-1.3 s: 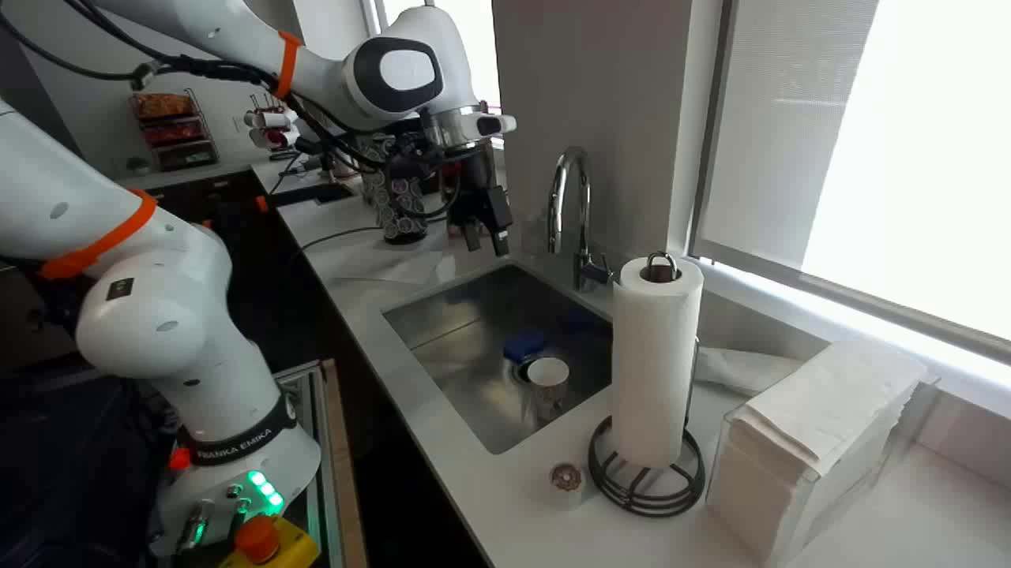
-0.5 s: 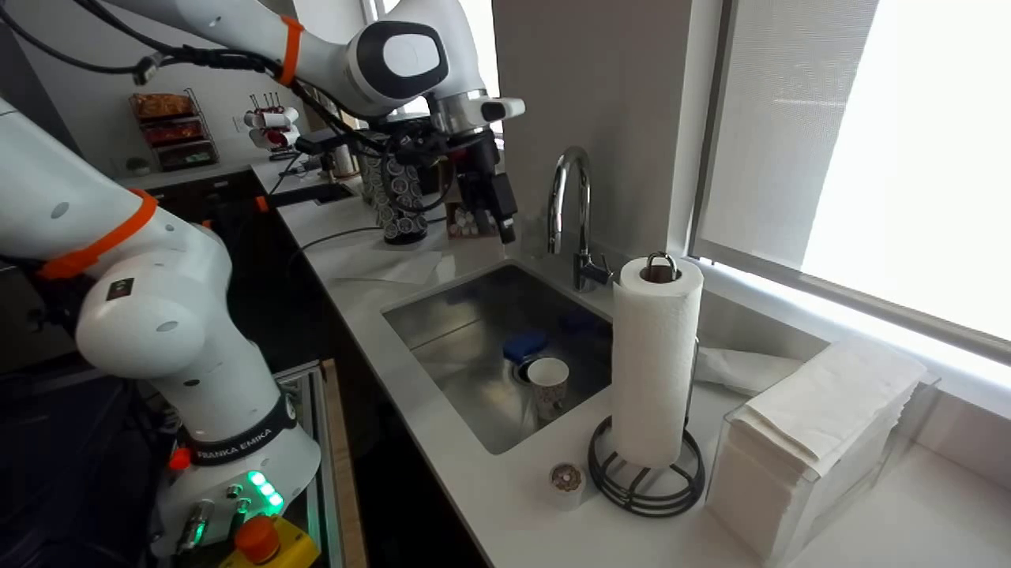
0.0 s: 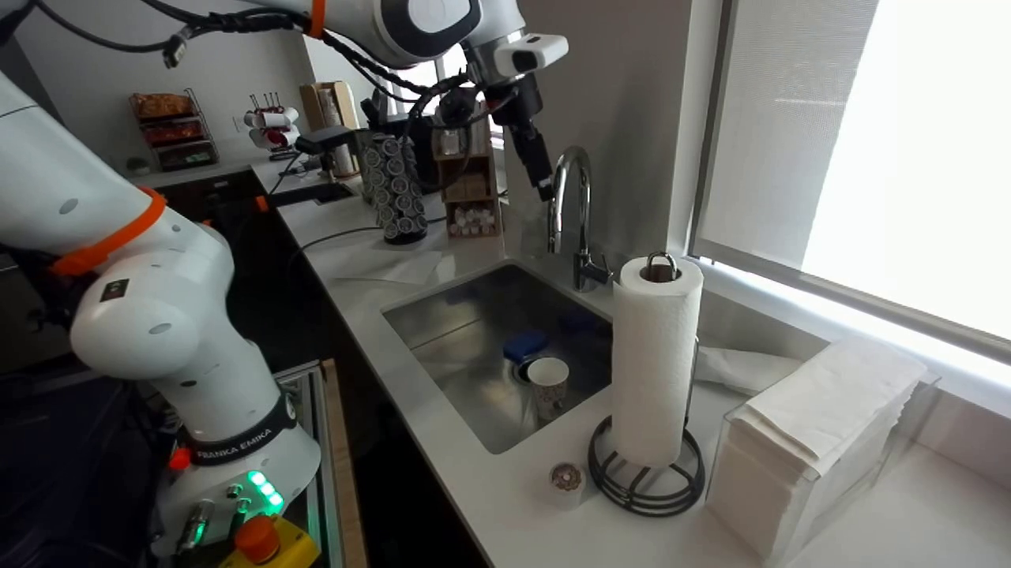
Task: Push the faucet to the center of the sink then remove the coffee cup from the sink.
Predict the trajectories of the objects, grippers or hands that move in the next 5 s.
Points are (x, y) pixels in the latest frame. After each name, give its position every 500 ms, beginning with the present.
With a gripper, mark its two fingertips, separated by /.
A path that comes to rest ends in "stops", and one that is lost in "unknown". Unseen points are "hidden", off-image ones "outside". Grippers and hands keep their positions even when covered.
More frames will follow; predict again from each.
chrome gooseneck faucet: (577, 218) (577, 218) (577, 218) (575, 217) (570, 216) (560, 213) stops
gripper: (550, 199)/(539, 187) (602, 177)/(600, 171) (603, 175)/(602, 175) (583, 189)/(583, 188) (568, 190)/(568, 189) (543, 176)/(542, 176) (529, 178)/(529, 178) (518, 231)/(518, 230) (529, 284)/(528, 267) (546, 321)/(543, 287) (548, 332)/(542, 297)

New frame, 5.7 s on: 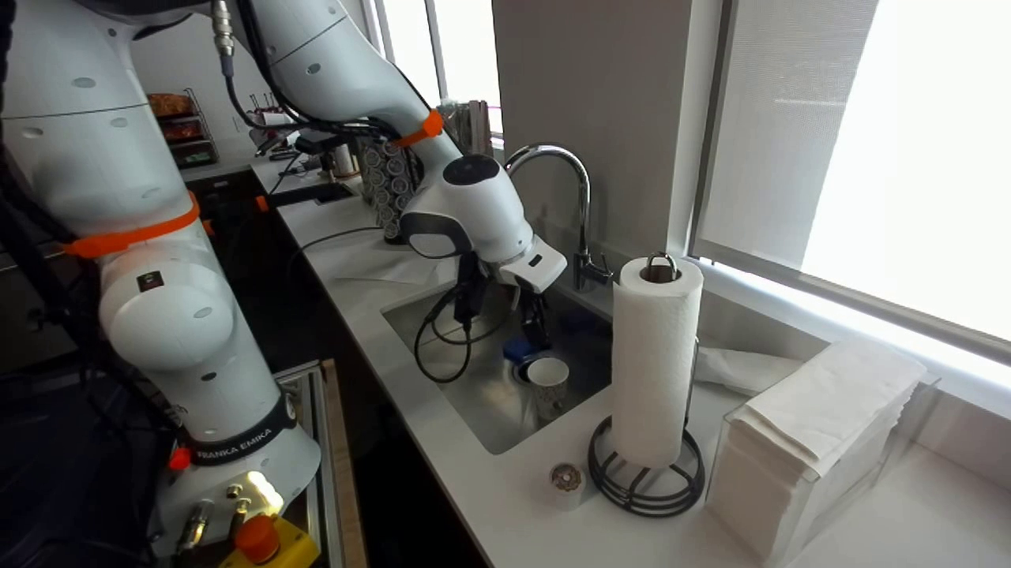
patterned paper coffee cup: (548, 387) (548, 387) (548, 387) (548, 387) (549, 387) (553, 387) (554, 378) (542, 362) (538, 359) (556, 367) (564, 367)
gripper: (546, 346)/(542, 310) (547, 373)/(545, 336) (546, 402)/(543, 365) (548, 415)/(545, 380) (552, 408)/(549, 385) (555, 393)/(555, 390) (557, 382)/(556, 380) (542, 358)/(542, 357) (522, 364)/(522, 362) (554, 373)/(554, 372) (550, 375)/(551, 374)

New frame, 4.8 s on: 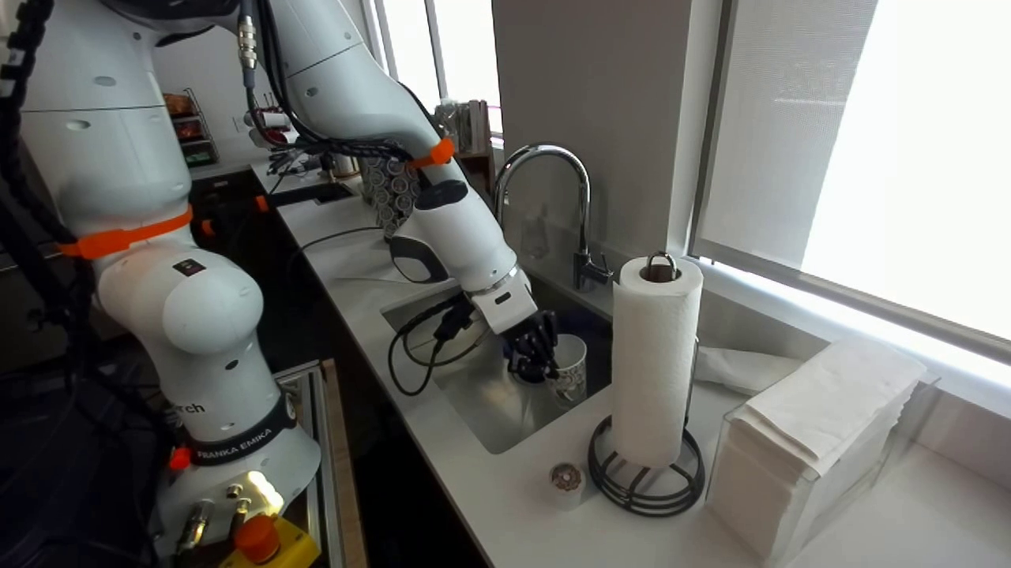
patterned paper coffee cup: (566, 368) (563, 366) (560, 366) (555, 372) (544, 364) (537, 349) (537, 340) (539, 327) (530, 305) (526, 296) (532, 311)
gripper: (553, 375)/(553, 374) (547, 374)/(548, 373) (547, 367)/(548, 365) (541, 380)/(542, 379) (533, 370)/(534, 368) (522, 353)/(523, 352) (529, 342)/(530, 341) (536, 328)/(536, 327) (536, 304)/(537, 303) (509, 288)/(510, 287) (509, 294)/(510, 293)

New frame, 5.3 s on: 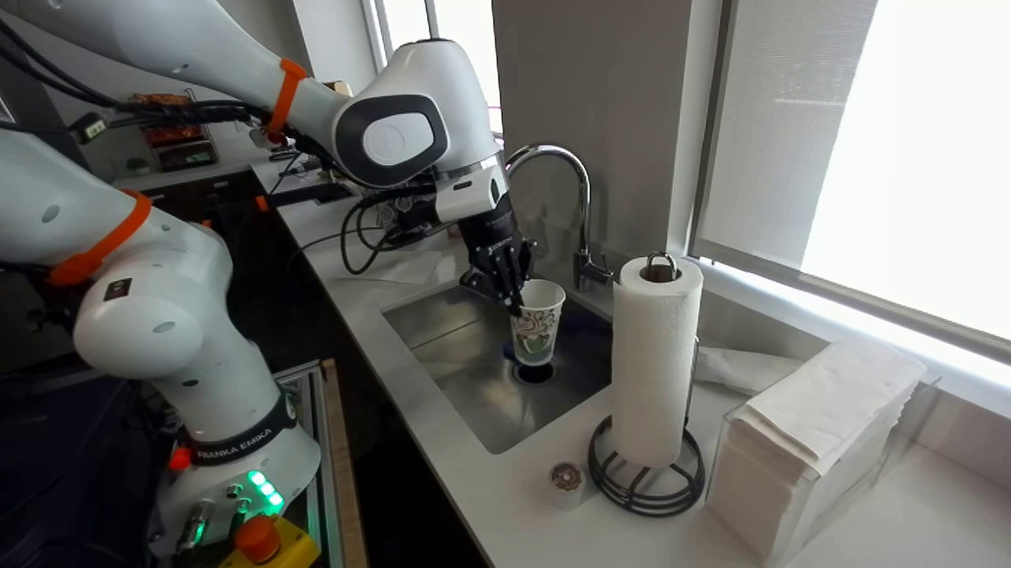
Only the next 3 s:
patterned paper coffee cup: (536, 322) (545, 364) (558, 403) (569, 425) stops
gripper: (517, 315)/(519, 314) (521, 356)/(523, 355) (538, 400)/(540, 399) (547, 427)/(549, 426) (542, 428)/(564, 414) (539, 402)/(582, 368) (522, 343)/(554, 312)

